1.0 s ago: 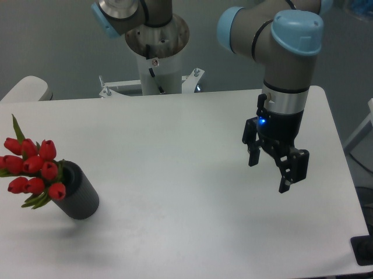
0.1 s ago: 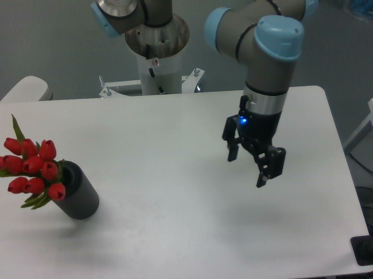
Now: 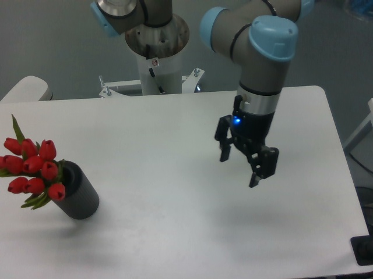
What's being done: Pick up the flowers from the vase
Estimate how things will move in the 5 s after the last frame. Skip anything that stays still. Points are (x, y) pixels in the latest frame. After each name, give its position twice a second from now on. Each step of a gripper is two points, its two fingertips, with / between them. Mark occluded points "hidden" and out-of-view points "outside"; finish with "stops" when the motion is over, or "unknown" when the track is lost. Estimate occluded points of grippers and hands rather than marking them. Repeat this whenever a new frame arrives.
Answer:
red tulip bouquet: (33, 169) (33, 169) (33, 169) (33, 169) (33, 169) (33, 169) (33, 168) (32, 168) (29, 167) (24, 163) (23, 164)
gripper: (255, 184)/(227, 160) (203, 180)/(173, 157) (146, 173)/(120, 145) (121, 163)/(96, 135) (93, 172)/(69, 143) (77, 183)/(56, 153) (62, 185)/(46, 153) (55, 185)/(40, 154) (51, 186)/(37, 157) (45, 182)/(38, 167) (42, 181)/(37, 170)

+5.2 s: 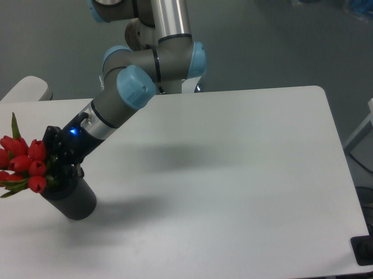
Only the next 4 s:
red tulip bouquet: (23, 164) (24, 165) (23, 151) (21, 134) (57, 137) (126, 157) (177, 170) (214, 178) (217, 178)
gripper: (42, 182)/(37, 170) (41, 185)/(34, 174) (38, 172)/(31, 162) (24, 154)/(16, 143) (24, 145)/(14, 134) (118, 179)/(105, 169) (207, 199)/(194, 191) (227, 202)/(214, 195) (226, 203)/(213, 195)

